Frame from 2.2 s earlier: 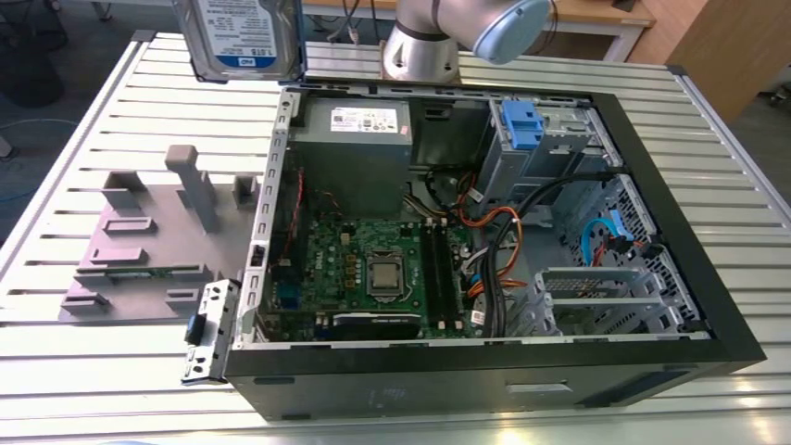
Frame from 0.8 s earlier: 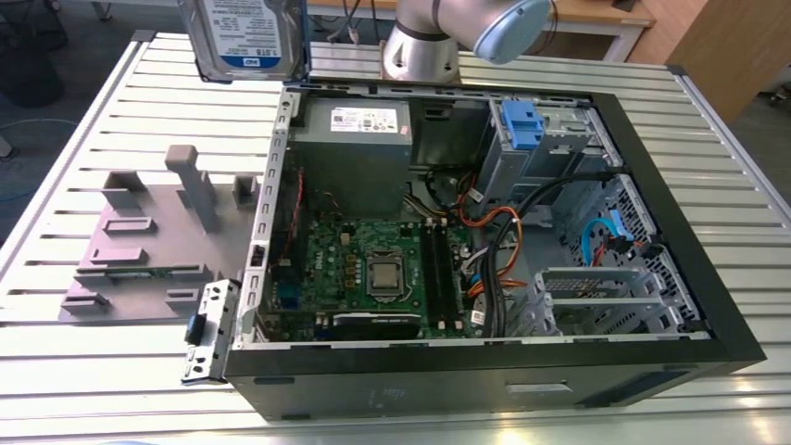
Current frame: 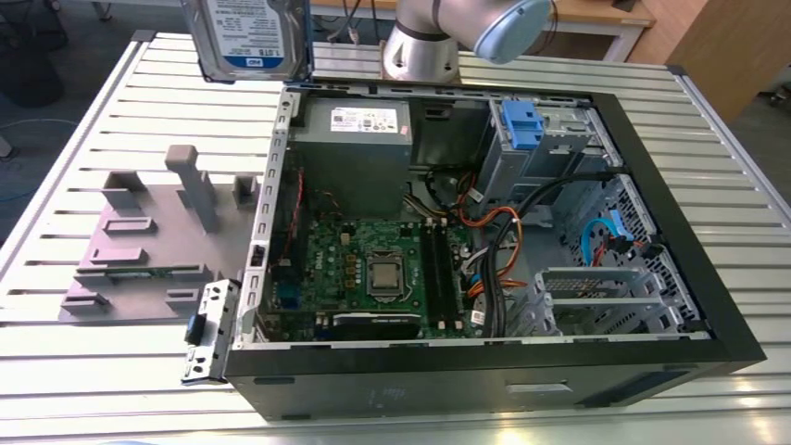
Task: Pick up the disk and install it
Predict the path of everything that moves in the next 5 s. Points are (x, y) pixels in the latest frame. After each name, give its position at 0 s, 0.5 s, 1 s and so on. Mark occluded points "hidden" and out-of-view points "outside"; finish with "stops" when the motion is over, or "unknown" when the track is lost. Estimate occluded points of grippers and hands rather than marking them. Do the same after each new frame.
hard disk drive in blue caddy: (248, 31) (250, 31) (252, 31) (254, 31) (255, 31) (257, 31) (259, 31) (260, 31) stops

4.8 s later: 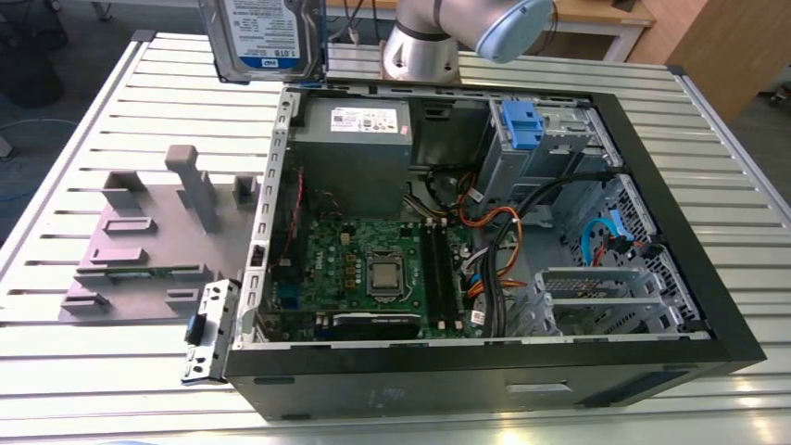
hard disk drive in blue caddy: (265, 31) (266, 31) (268, 31) (270, 31) (271, 31) (273, 31) (274, 31) (276, 32) stops

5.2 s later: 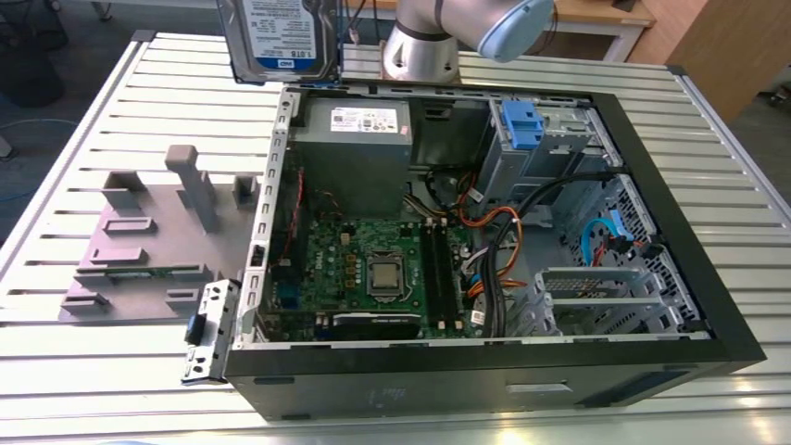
hard disk drive in blue caddy: (282, 32) (284, 32) (285, 32) (287, 32) (289, 32) (291, 32) (293, 32) (294, 32) stops

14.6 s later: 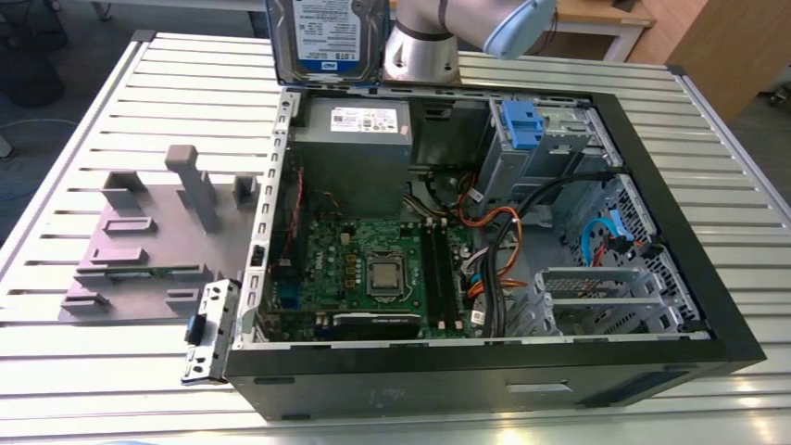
hard disk drive in blue caddy: (328, 33) (329, 33) (331, 33) (333, 34) (335, 34) (337, 35) (339, 35) (341, 35) stops

